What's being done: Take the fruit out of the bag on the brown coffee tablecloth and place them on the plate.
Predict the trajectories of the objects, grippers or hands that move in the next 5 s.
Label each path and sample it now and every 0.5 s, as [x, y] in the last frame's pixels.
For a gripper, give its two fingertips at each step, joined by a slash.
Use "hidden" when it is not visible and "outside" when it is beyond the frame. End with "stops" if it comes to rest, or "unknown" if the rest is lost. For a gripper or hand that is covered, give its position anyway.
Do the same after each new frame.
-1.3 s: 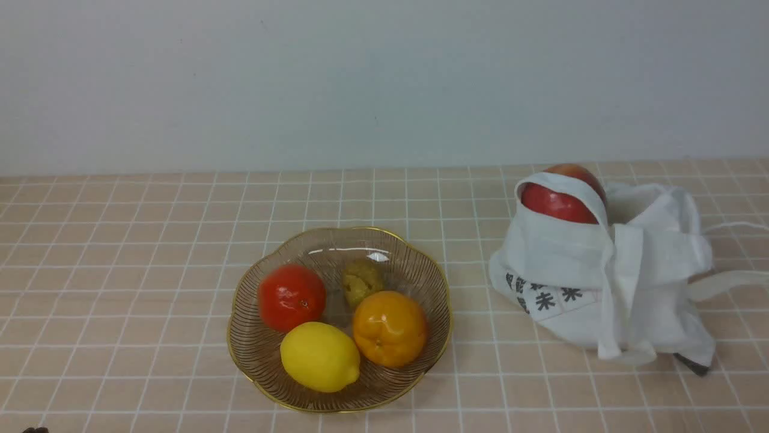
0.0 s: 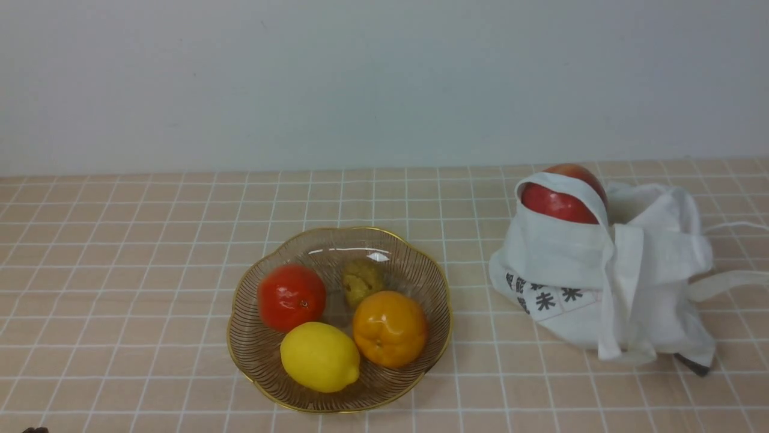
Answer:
red apple: [564, 202] [564, 202] [564, 202] [564, 202] [566, 209] [571, 210] [575, 133] [517, 65] [375, 184] [351, 235] [336, 251]
robot's right gripper: outside outside [739, 91]/[739, 91] [613, 114]/[632, 119] [552, 167]/[603, 188] [555, 187]/[598, 207] [610, 110]/[661, 118] [488, 22]/[535, 18] [344, 172]/[387, 155] [329, 234]/[367, 213] [309, 226]/[357, 199]

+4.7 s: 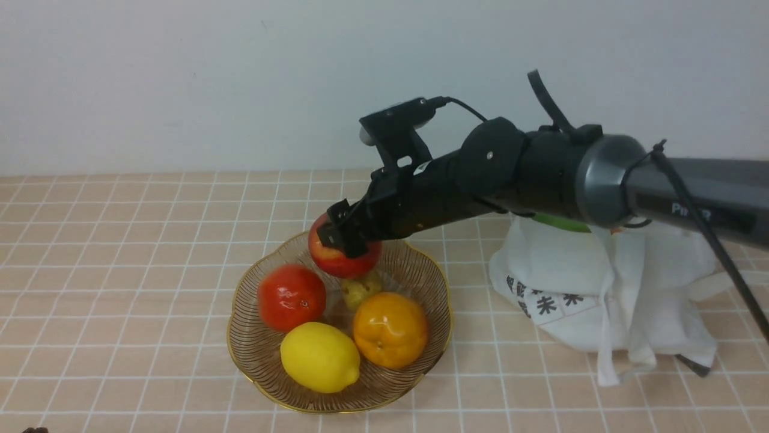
red apple: [345, 245] [331, 255] [322, 261] stops
red tomato: [292, 297] [287, 306] [284, 312] stops
robot's right gripper: [325, 237]/[368, 213] [304, 216]/[352, 188] outside outside outside outside outside outside outside stops

